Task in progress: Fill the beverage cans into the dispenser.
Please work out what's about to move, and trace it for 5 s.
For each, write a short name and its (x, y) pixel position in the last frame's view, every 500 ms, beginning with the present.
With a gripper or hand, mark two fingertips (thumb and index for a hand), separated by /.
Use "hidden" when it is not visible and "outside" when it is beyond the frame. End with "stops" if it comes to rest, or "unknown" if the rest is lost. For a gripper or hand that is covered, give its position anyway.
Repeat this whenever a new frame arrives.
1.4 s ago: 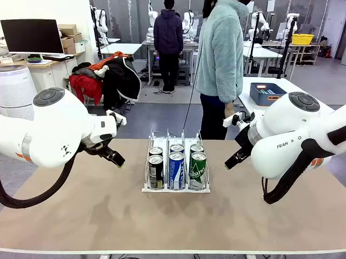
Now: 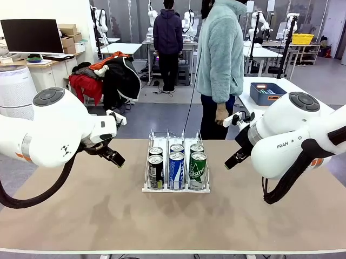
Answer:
robot's left gripper: (121, 166)/(104, 155) (121, 166)/(104, 155) (118, 164)/(101, 154) (97, 138)/(85, 128) (79, 104)/(71, 95) (80, 108)/(72, 99) (74, 86)/(67, 79) (73, 77)/(65, 70) (74, 76)/(66, 69) (75, 59)/(66, 51) (80, 52)/(69, 43)
robot's right gripper: (242, 157)/(226, 167) (242, 157)/(226, 167) (246, 155)/(230, 166) (261, 127)/(250, 136) (277, 101)/(272, 104) (276, 105)/(270, 110) (284, 76)/(285, 82) (290, 66)/(293, 72) (290, 65)/(293, 72) (293, 47)/(294, 56) (296, 35)/(294, 45)

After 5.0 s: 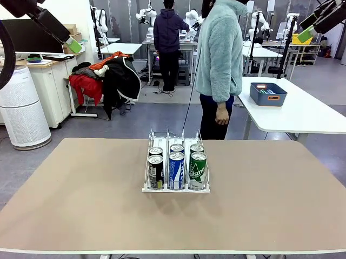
blue plastic bin: (268, 94) (268, 94) (268, 94) (268, 94) (268, 94) (267, 94) (264, 94) (253, 90) (234, 94) (201, 98) (173, 101)
green soda can: (267, 93) (267, 93) (267, 93) (267, 93) (267, 93) (267, 93) (264, 92) (252, 88) (231, 92) (197, 96) (170, 98)
hand on the left: (228, 119)/(225, 125) (228, 119)/(225, 125) (228, 119)/(225, 125) (228, 119)/(225, 125) (243, 111)/(240, 117) (259, 103)/(254, 109) (266, 95)/(261, 102) (242, 88)/(238, 95) (214, 89)/(211, 98) (175, 90)/(171, 99) (144, 90)/(139, 98)
hand on the right: outside outside outside outside outside outside (261, 82)/(264, 83) (260, 80)/(264, 82) (251, 84)/(255, 86) (226, 87)/(232, 91) (205, 89)/(210, 96)

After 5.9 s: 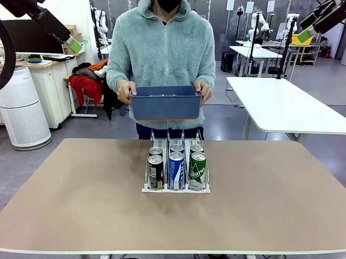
blue plastic bin: (166, 103) (169, 100) (170, 101) (170, 99) (169, 95) (173, 97) (175, 99) (172, 101) (175, 102) stops
black soda can: hidden hidden hidden hidden (140, 60) (98, 63) (94, 64) (95, 66) (96, 64) (93, 63) (89, 61)
green soda can: (163, 99) hidden hidden hidden hidden (167, 95) (169, 95) (167, 97) (169, 97) stops
hand on the left: (135, 94)/(130, 101) (139, 89)/(134, 98) (157, 92)/(152, 98) (162, 83)/(160, 87) (142, 61)/(140, 66) (113, 63)/(88, 71) (111, 66)/(83, 73) (111, 67)/(84, 74) (111, 64)/(85, 73) (108, 62)/(83, 71) (104, 59)/(79, 69)
hand on the right: (197, 90)/(203, 98) (197, 87)/(204, 104) (199, 86)/(206, 102) (199, 83)/(205, 99) (197, 81)/(203, 97) (200, 85)/(207, 101) (203, 87)/(210, 103) (201, 89)/(208, 104) (203, 90)/(210, 106) stops
robot's left gripper: (79, 51)/(68, 42) (79, 51)/(68, 42) (79, 51)/(68, 42) (79, 51)/(68, 42) (79, 51)/(68, 42) (79, 51)/(68, 42) (79, 51)/(68, 42) (79, 51)/(68, 42) (80, 53)/(69, 43) (85, 55)/(74, 43) (88, 58)/(77, 48)

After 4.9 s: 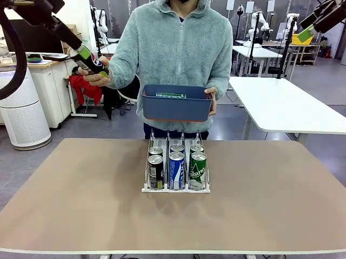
hand on the left: (104, 59)/(79, 70) (103, 58)/(78, 68) (102, 57)/(78, 68) (103, 58)/(79, 69) (103, 58)/(79, 69) (103, 58)/(79, 69) (103, 58)/(79, 69) (104, 58)/(79, 69) (106, 51)/(75, 70) (119, 58)/(98, 87) (142, 79)/(141, 107)
hand on the right: (205, 91)/(212, 107) (206, 91)/(213, 107) (207, 92)/(214, 108) (208, 92)/(214, 108) (208, 92)/(215, 108) (208, 92)/(215, 107) (208, 91)/(215, 107) (208, 91)/(215, 107) (206, 90)/(213, 106) (205, 88)/(212, 104) (208, 84)/(215, 100)
robot's left gripper: (88, 57)/(77, 47) (88, 61)/(76, 52) (87, 60)/(85, 59) (87, 60)/(84, 58) stops

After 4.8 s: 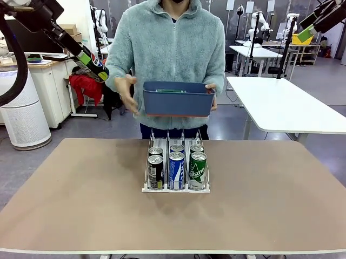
blue plastic bin: (178, 99) (181, 94) (182, 93) (182, 94) (182, 95) (182, 95) stops
black soda can: (90, 64) (90, 64) (98, 90) (108, 126) (108, 127) (119, 137) (130, 149) (137, 160) (142, 164) (151, 171) (151, 172)
green soda can: (171, 95) hidden (177, 90) (176, 91) (176, 92) stops
hand on the left: (136, 80)/(137, 112) (151, 78)/(147, 99) (153, 78)/(149, 98) (152, 79)/(149, 99) (153, 79)/(149, 99) (153, 80)/(150, 100) stops
hand on the right: (207, 86)/(214, 103) (211, 81)/(217, 97) (214, 79)/(218, 96) (212, 80)/(217, 96) (213, 81)/(218, 97) stops
robot's left gripper: (88, 62)/(81, 57) (89, 62)/(82, 57) (96, 84)/(88, 80) (110, 122)/(100, 118) (111, 123)/(100, 119) (126, 128)/(113, 124) (135, 151)/(121, 146) (144, 159)/(130, 155) (146, 163)/(132, 159) (160, 168)/(146, 165) (156, 171)/(142, 166)

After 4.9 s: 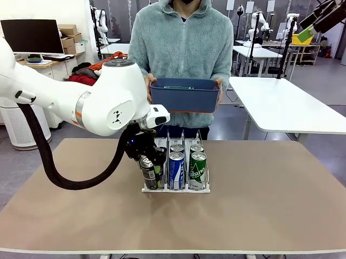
black soda can: (151, 173) (152, 169) (153, 163) (154, 163) (154, 169) (154, 173) stops
black soda can: (156, 171) hidden hidden hidden hidden hidden hidden (155, 163) stops
robot's left gripper: (157, 171)/(144, 167) (158, 167)/(144, 163) (159, 161)/(145, 156) (160, 160)/(146, 156) (160, 169)/(147, 165) (162, 172)/(144, 165) (159, 162)/(138, 154) (159, 165)/(137, 157) (161, 164)/(140, 155) (138, 127)/(118, 120) (115, 91)/(97, 82)

